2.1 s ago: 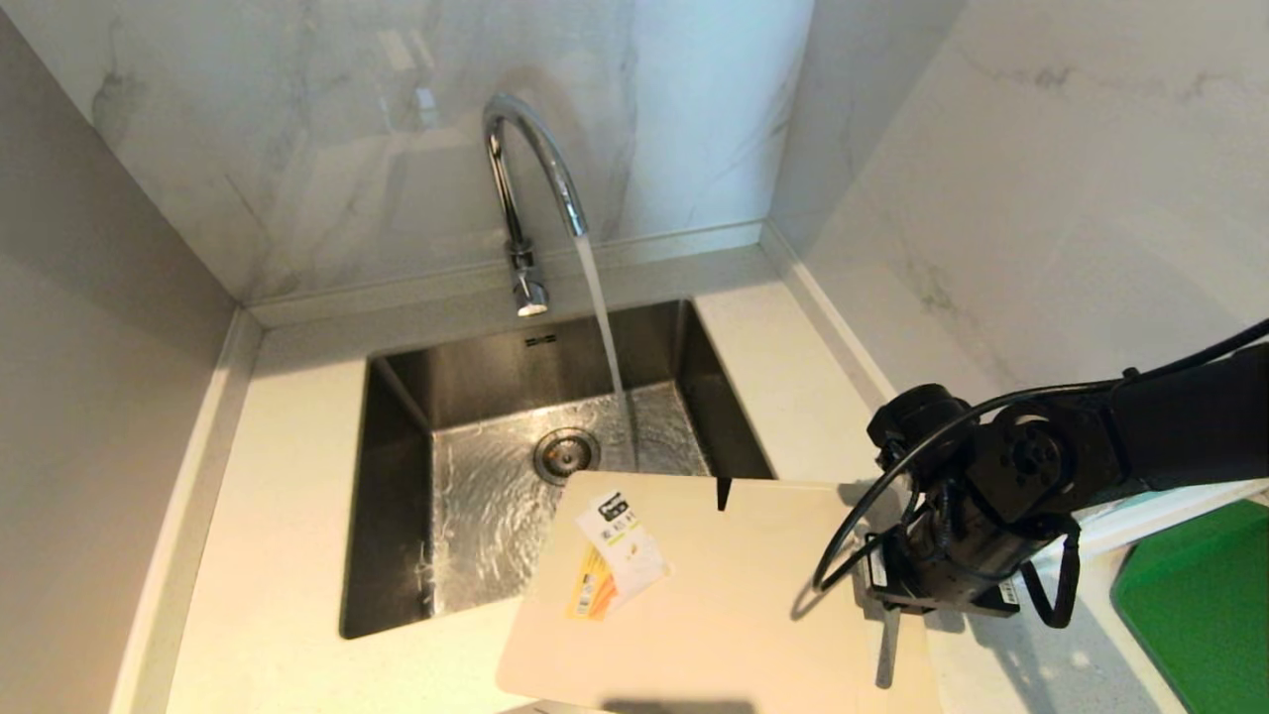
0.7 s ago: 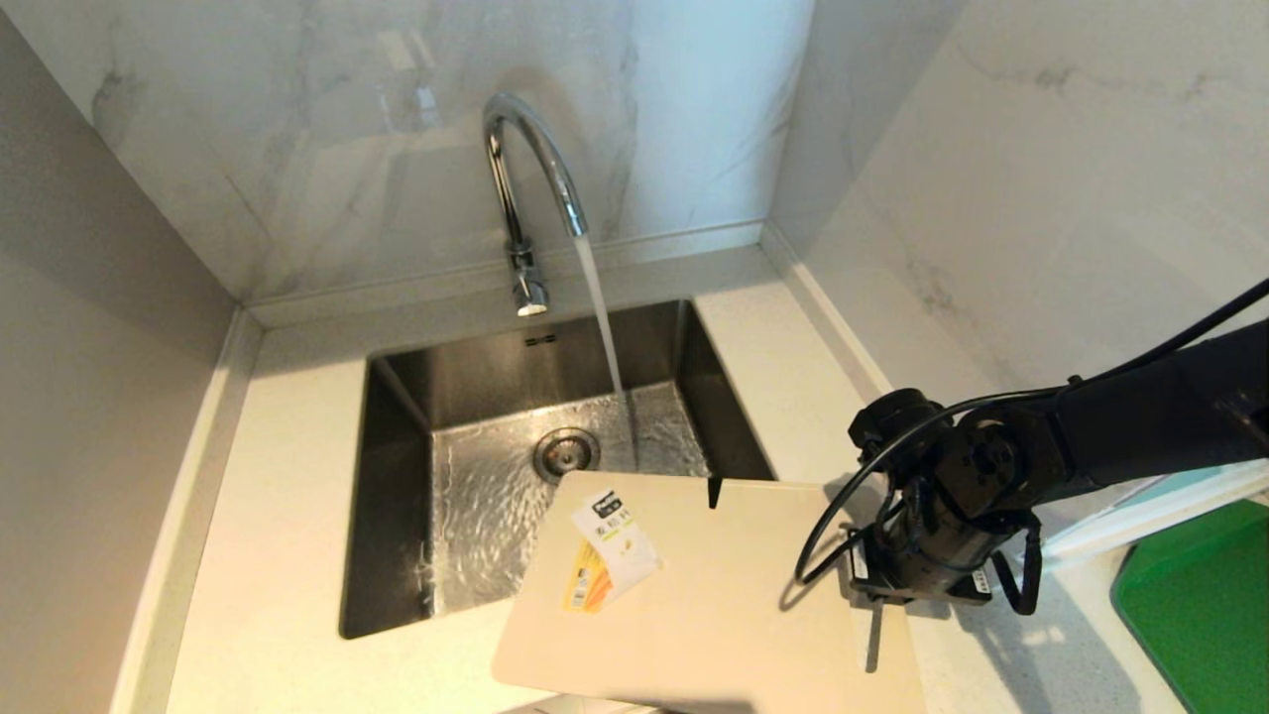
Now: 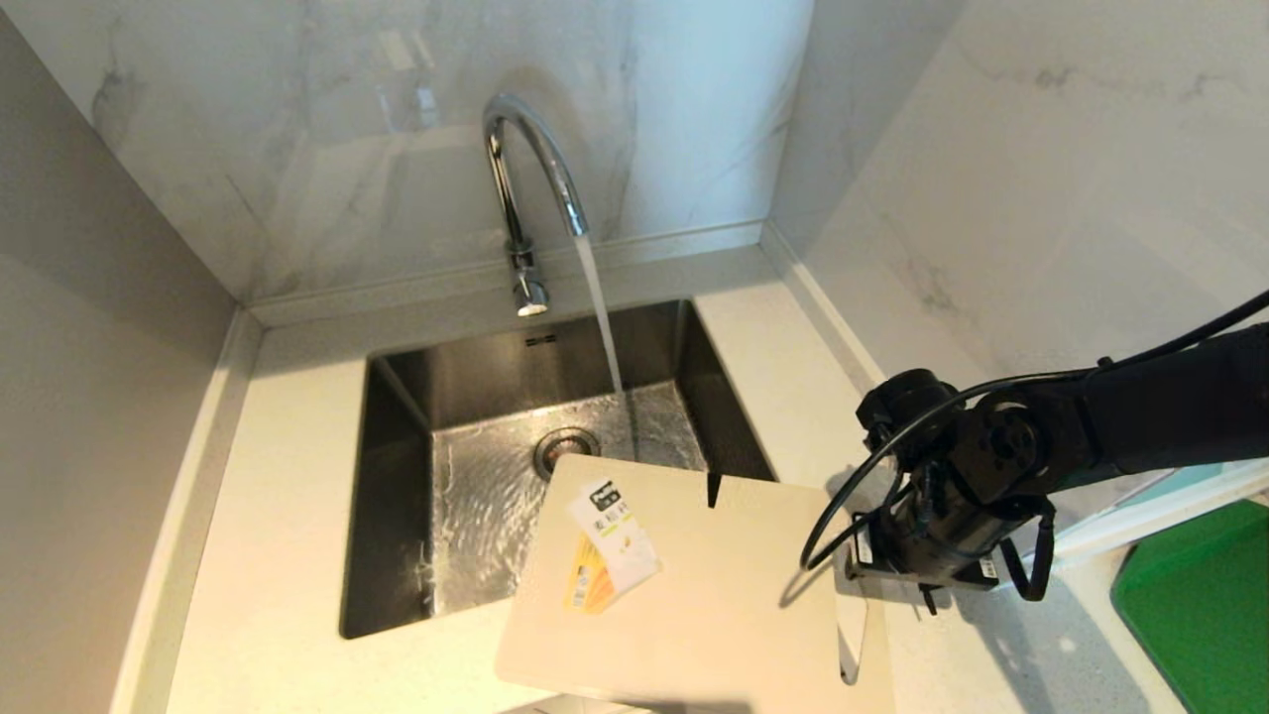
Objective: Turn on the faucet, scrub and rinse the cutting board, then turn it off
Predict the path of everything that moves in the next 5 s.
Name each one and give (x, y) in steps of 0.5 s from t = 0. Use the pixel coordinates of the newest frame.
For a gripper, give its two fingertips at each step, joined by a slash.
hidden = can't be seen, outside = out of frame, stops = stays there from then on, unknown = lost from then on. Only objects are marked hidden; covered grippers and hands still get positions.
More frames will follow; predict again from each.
robot's right gripper: (855, 575)/(924, 582) (875, 566)/(940, 575) (964, 561)/(968, 562) (1054, 537)/(1058, 538) (1061, 494)/(1065, 495) (1058, 488)/(1062, 489) (1106, 469)/(1110, 469) (1238, 498)/(1243, 498) (1265, 586)/outside outside outside

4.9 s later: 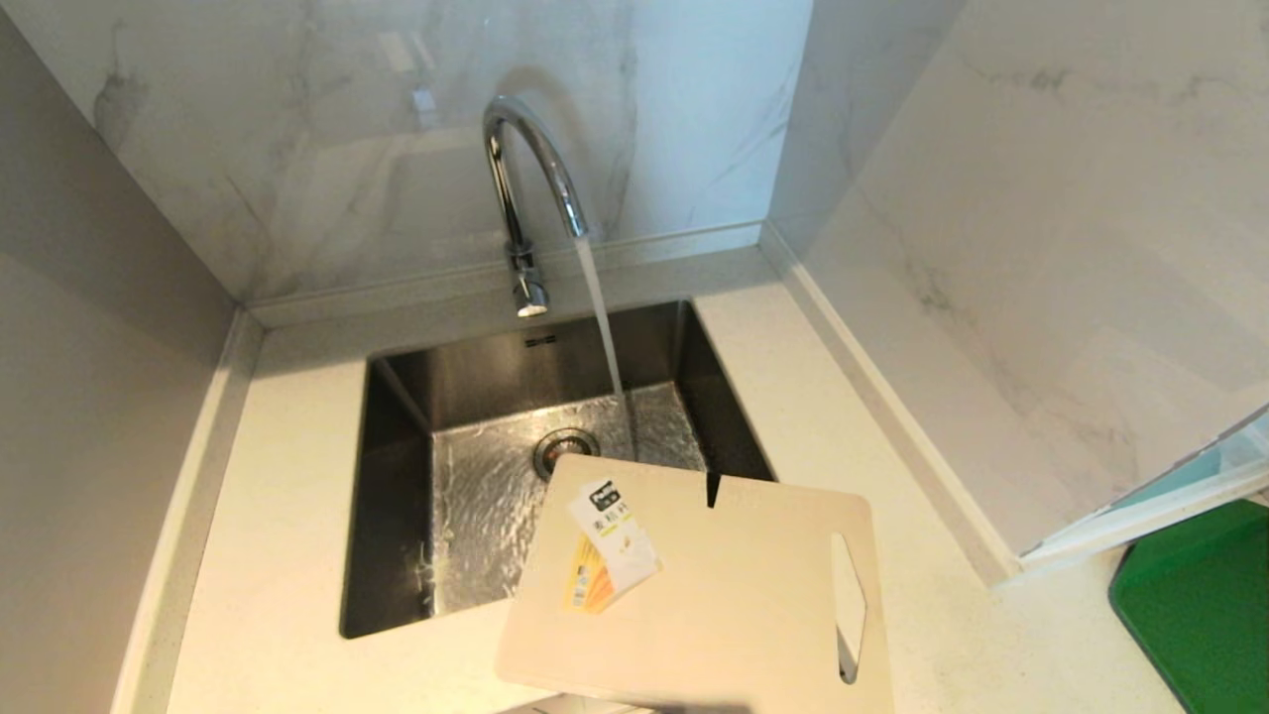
yellow and green sponge: hidden hidden hidden hidden hidden hidden hidden hidden (2, 702) (92, 618) (212, 532)
robot's left gripper: outside outside outside outside outside outside outside outside outside (120, 633)/(123, 634) (254, 524)/(256, 525)

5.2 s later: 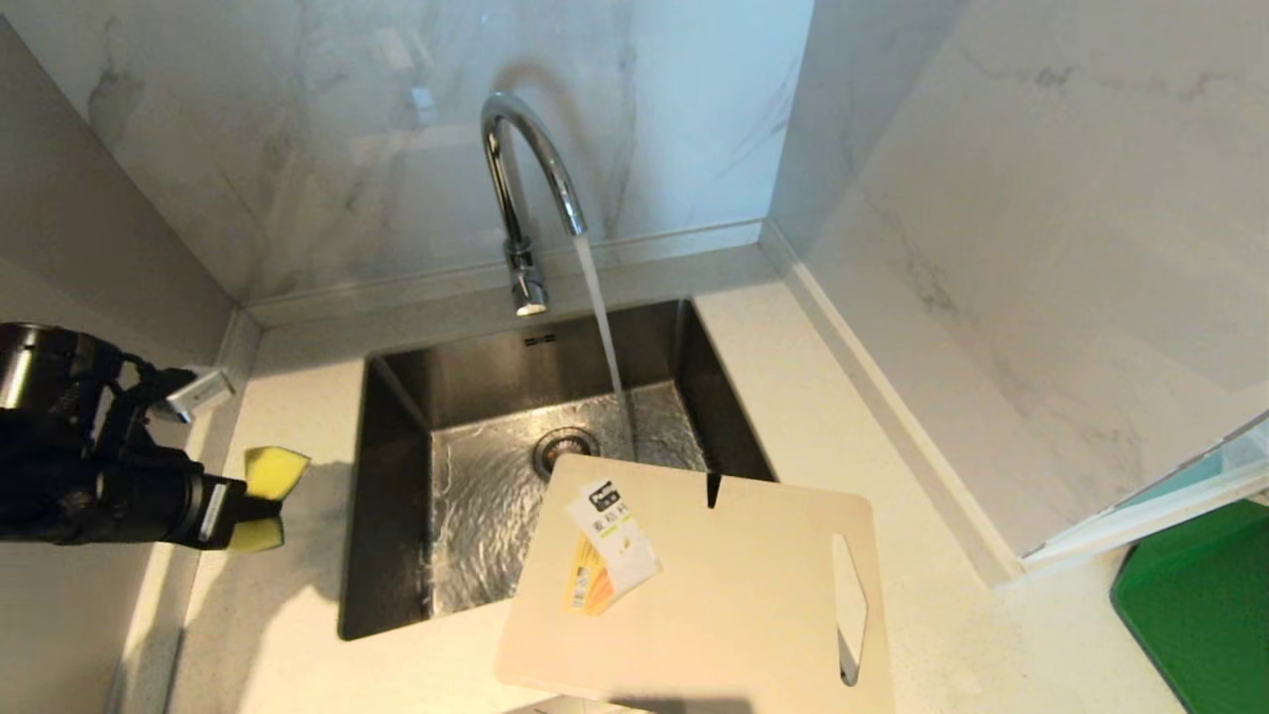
robot's left gripper: (277, 515)/(279, 516) (266, 525)/(268, 525) (262, 517)/(294, 512) (246, 508)/(308, 502) (257, 457)/(300, 460) (326, 409)/(328, 409) (410, 374)/(411, 374) (467, 369)/(468, 369) (495, 342)/(496, 342) (503, 328)/(504, 328) (509, 317)/(510, 317)

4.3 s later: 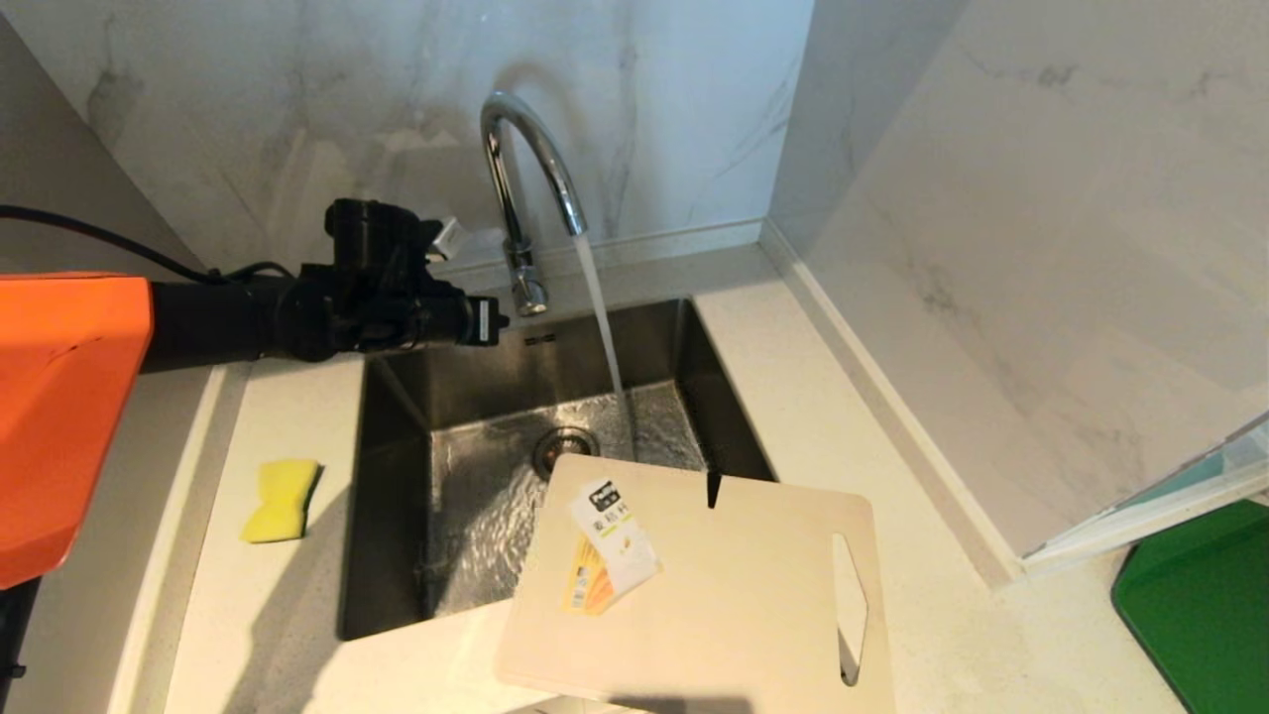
robot's left gripper: (501, 330)/(502, 330) (508, 315)/(509, 315) (513, 303)/(514, 303) (517, 299)/(518, 299) (518, 291)/(519, 291) (518, 286)/(519, 287) (506, 277)/(507, 277) (504, 271)/(505, 271) (490, 271)/(491, 271) (485, 272)/(486, 272) (472, 273)/(473, 274)

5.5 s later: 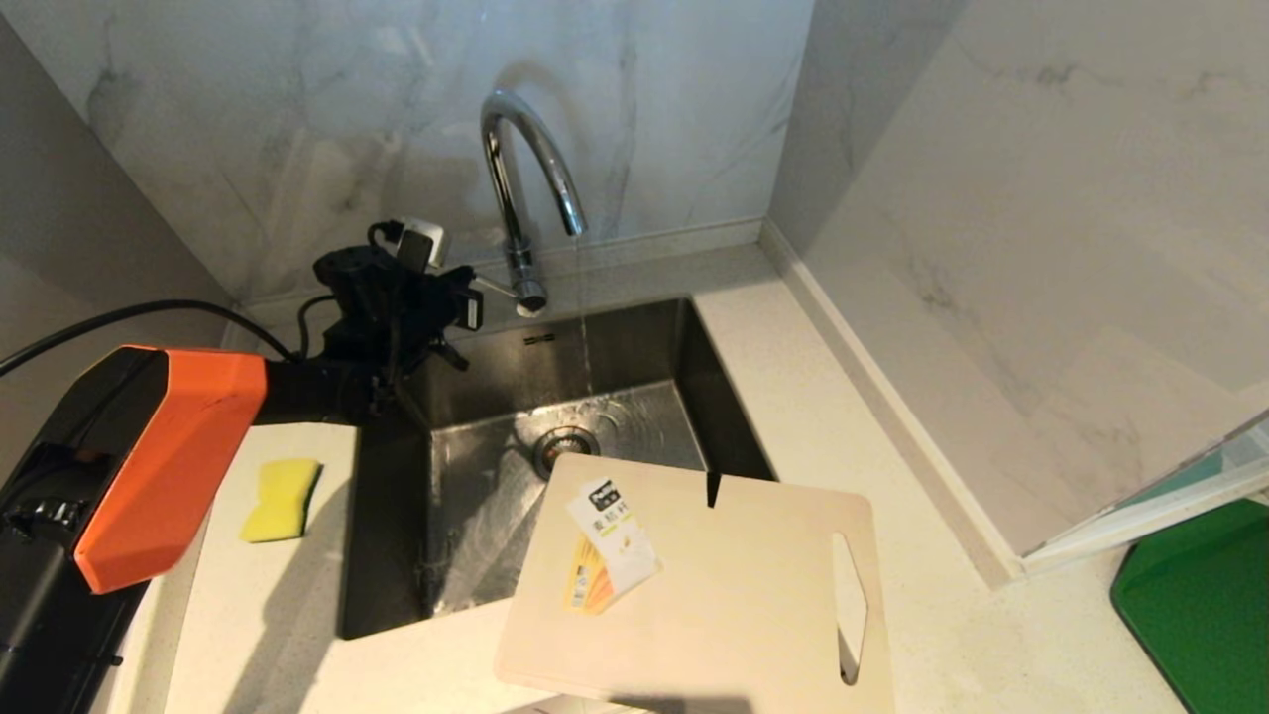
robot's left gripper: (464, 281)/(465, 282) (457, 256)/(458, 257) (460, 274)/(462, 274) (470, 304)/(471, 305) (476, 301)/(477, 302) (481, 295)/(482, 295) (482, 297)/(484, 297) (484, 293)/(485, 293) (483, 284)/(485, 284) (484, 282)/(485, 282) (481, 260)/(483, 261)

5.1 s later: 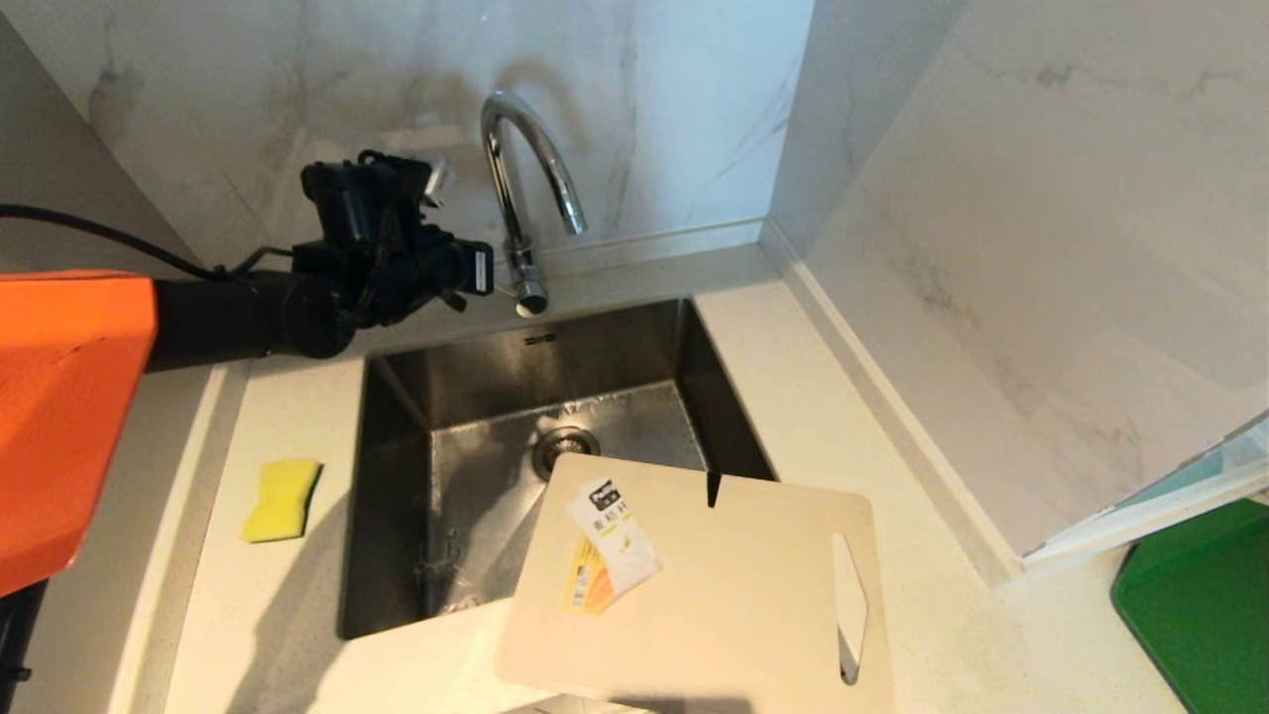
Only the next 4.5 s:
robot's left gripper: (481, 260)/(482, 260) (459, 233)/(461, 233) (446, 296)/(447, 296) (386, 347)/(387, 347) (314, 353)/(316, 353) (219, 368)/(221, 368) (60, 424)/(62, 425) outside outside outside

